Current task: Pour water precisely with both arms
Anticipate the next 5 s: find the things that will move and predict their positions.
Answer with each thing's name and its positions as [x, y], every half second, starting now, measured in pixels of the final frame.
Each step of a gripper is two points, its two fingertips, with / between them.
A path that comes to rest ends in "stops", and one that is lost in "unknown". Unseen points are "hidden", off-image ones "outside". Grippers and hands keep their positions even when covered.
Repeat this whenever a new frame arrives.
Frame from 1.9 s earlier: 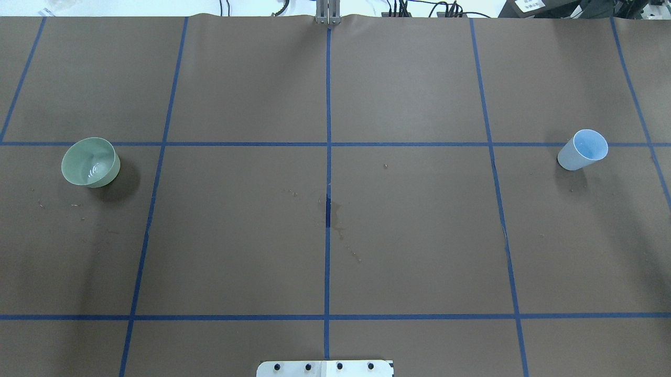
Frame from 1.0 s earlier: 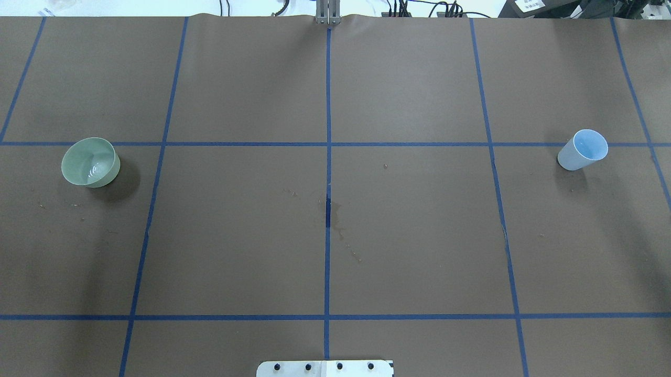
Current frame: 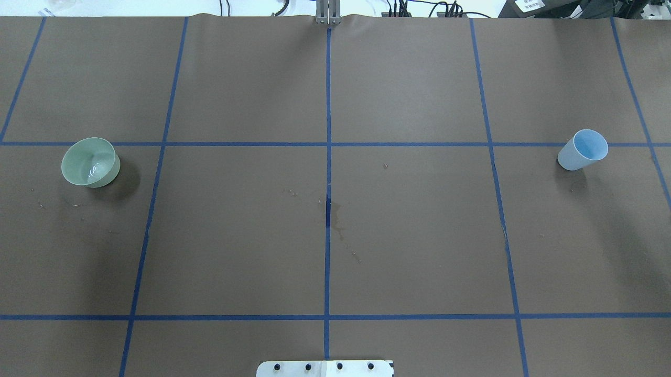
pale green bowl: [91, 163] [91, 163] [91, 163] [91, 163] [91, 163] [97, 163] [128, 161] [192, 167] [257, 172] [319, 193] [336, 207]
robot's left gripper: outside outside outside/[30, 141] [29, 153]/[63, 160] [48, 157]/[78, 164] [72, 161]/[83, 164] [100, 147]/[101, 147] [167, 143]/[168, 143] [238, 160]/[239, 161] [295, 190]/[296, 190] [312, 205]/[313, 205]

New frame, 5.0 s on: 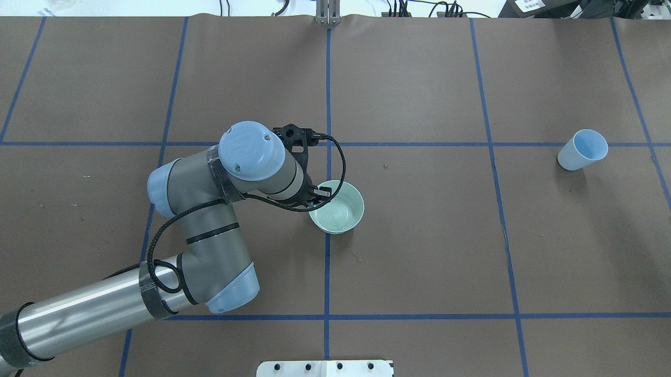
robot's left gripper: [312, 205]/[313, 205] [300, 196]/[318, 197] [239, 165]/[281, 173] [93, 143]/[134, 163] outside outside outside outside stops
robot's right gripper: outside outside outside [660, 109]/outside [613, 121]/[658, 123] [581, 137]/[627, 145] [558, 157]/[602, 170] [560, 160]/[600, 175] [545, 156]/[583, 170] [551, 156]/[588, 170] [562, 147]/[600, 162]

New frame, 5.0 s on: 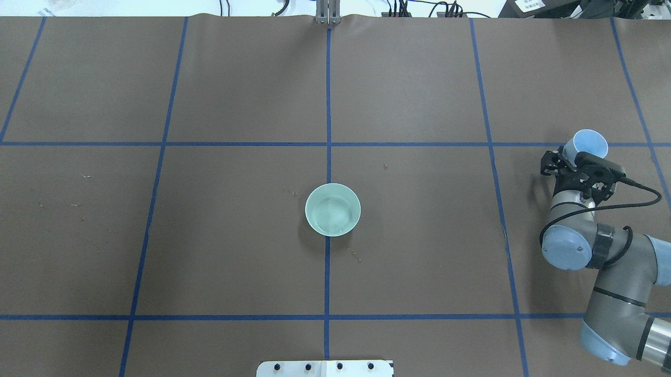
light blue cup: [582, 150] [587, 149] [587, 145] [593, 137] [590, 123] [563, 116] [523, 124] [482, 132] [440, 149] [408, 167] [401, 175]
robot's right gripper: [562, 146]/[600, 162] [572, 138]/[610, 154] [572, 133]/[606, 147] [584, 125]/[611, 137] [587, 111]/[616, 121] [556, 99]/[586, 104] [512, 104]/[541, 105] [466, 128]/[494, 120] [416, 152]/[439, 135] [387, 179]/[404, 155] [374, 191]/[388, 166]

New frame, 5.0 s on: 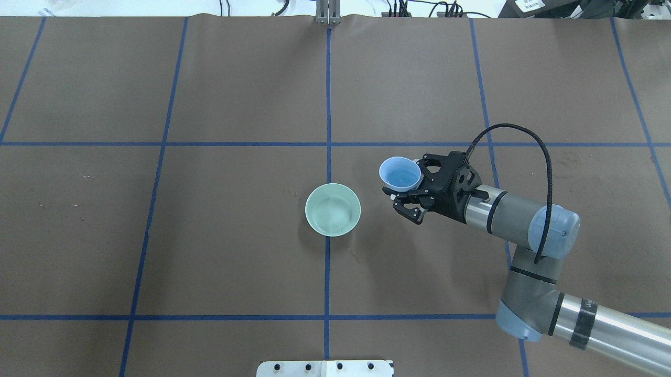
light blue cup: [401, 176] [377, 186] [373, 190] [372, 195] [368, 196] [367, 198] stops
robot's right gripper: [373, 192]/[387, 167] [362, 199]/[375, 173] [362, 204]/[373, 177] [362, 210]/[373, 182] [358, 211]/[368, 183] stops

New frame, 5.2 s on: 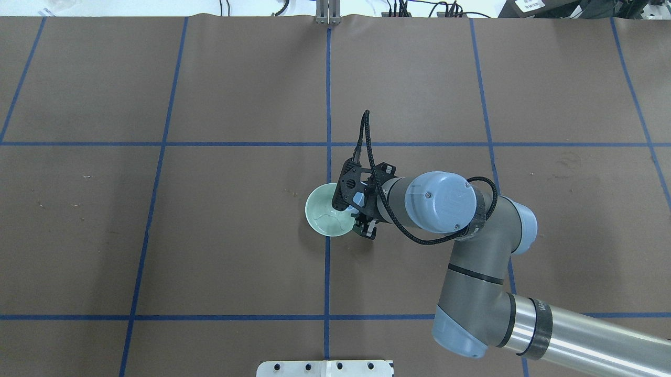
light blue cup: [363, 201] [354, 198] [342, 185] [343, 164] [359, 137] [392, 115] [434, 106] [479, 111] [525, 121] [549, 129] [555, 135]
robot's right gripper: [355, 213]/[363, 184] [343, 212]/[353, 183] [327, 203]/[343, 177] [328, 176]/[350, 155] [338, 143]/[366, 129] [376, 116]/[407, 108] [417, 102]/[449, 99] [469, 98]/[501, 101] [522, 110]/[554, 115] [537, 123]/[567, 130] [544, 128]/[573, 135]

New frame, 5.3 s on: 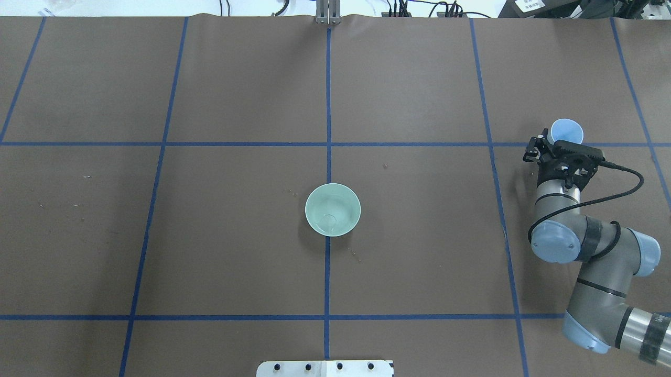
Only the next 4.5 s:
robot's right gripper: [548, 128]/[577, 135] [546, 130]/[585, 141] [550, 127]/[590, 138] [556, 118]/[597, 129] [542, 111]/[586, 120] [507, 118]/[551, 120] [511, 106]/[555, 99] [578, 80]/[622, 64] outside outside

